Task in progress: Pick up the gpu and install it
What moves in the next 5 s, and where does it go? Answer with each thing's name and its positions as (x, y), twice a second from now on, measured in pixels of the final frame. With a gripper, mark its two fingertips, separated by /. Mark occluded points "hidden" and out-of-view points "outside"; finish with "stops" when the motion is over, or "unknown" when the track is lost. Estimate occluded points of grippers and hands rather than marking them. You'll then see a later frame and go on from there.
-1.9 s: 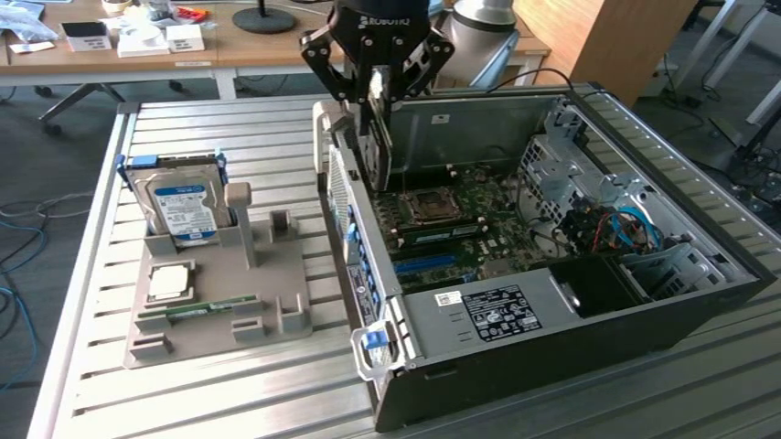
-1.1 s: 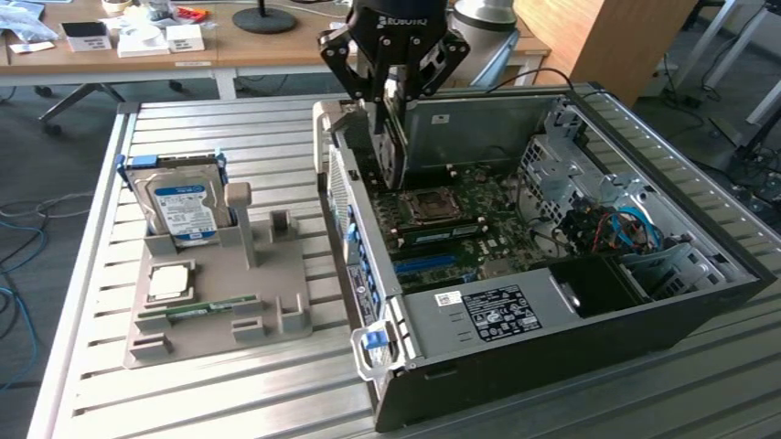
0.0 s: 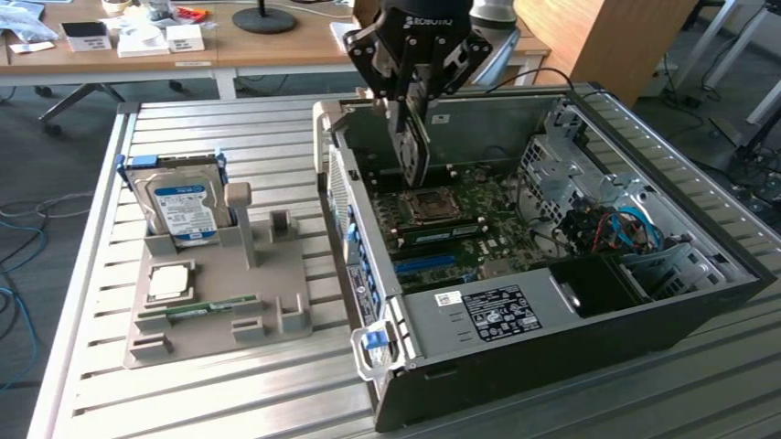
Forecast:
green graphics card with black fan: (412, 133) (424, 131) (433, 130) (442, 128) (445, 128) (449, 128) (453, 128) (454, 128) (457, 128) (463, 127) (471, 126)
gripper: (413, 126)/(397, 127) (424, 125)/(409, 126) (435, 124)/(420, 125) (444, 123)/(429, 124) (452, 122)/(437, 123) (456, 122)/(442, 123) (456, 121)/(442, 123) (457, 121)/(442, 123) (460, 121)/(445, 122) (467, 120)/(452, 121) (475, 120)/(461, 121)

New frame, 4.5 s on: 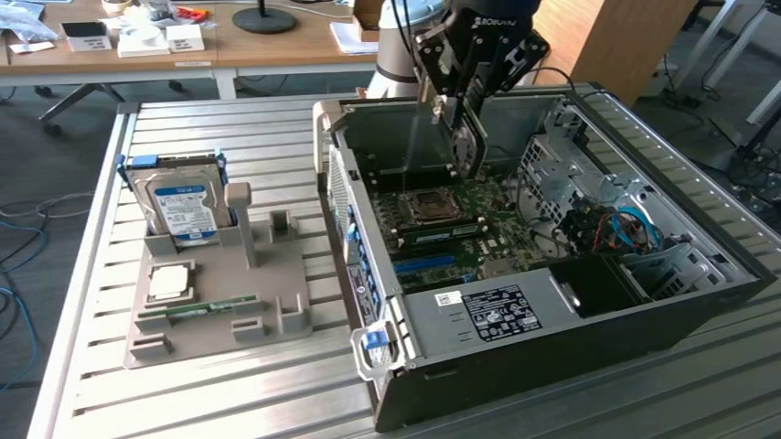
green graphics card with black fan: (463, 127) (471, 126) (480, 126) (488, 125) (495, 124) (502, 123) (502, 123) (504, 123) (507, 123) (513, 122) (520, 121)
gripper: (467, 120)/(452, 121) (475, 120)/(461, 121) (484, 119)/(470, 120) (494, 118)/(480, 119) (502, 117)/(488, 118) (507, 116)/(494, 117) (508, 116)/(494, 117) (508, 116)/(495, 117) (513, 116)/(500, 117) (521, 115)/(507, 116) (527, 114)/(514, 115)

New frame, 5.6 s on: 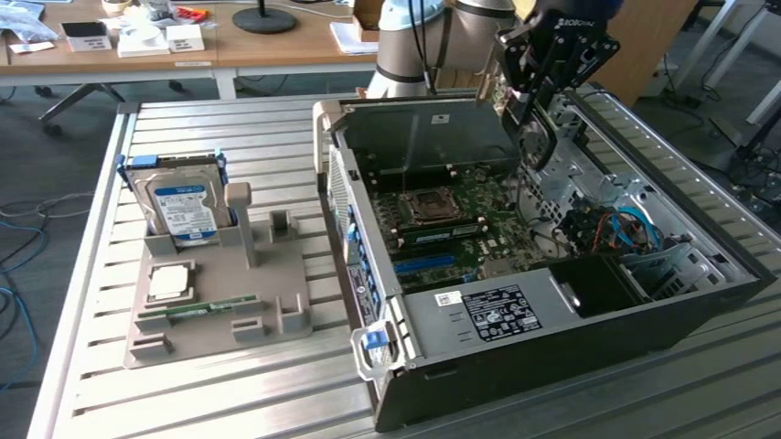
green graphics card with black fan: (526, 119) (529, 119) (532, 119) (535, 119) (538, 118) (544, 118) (550, 117) (554, 116) (558, 116) stops
gripper: (534, 114)/(521, 115) (538, 113)/(525, 114) (541, 113)/(528, 114) (541, 113)/(528, 114) (548, 112)/(535, 113) (555, 112)/(542, 113) (561, 111)/(548, 112) (566, 111)/(554, 112) (571, 111)/(558, 112) (574, 112)/(561, 112) (577, 112)/(564, 113)

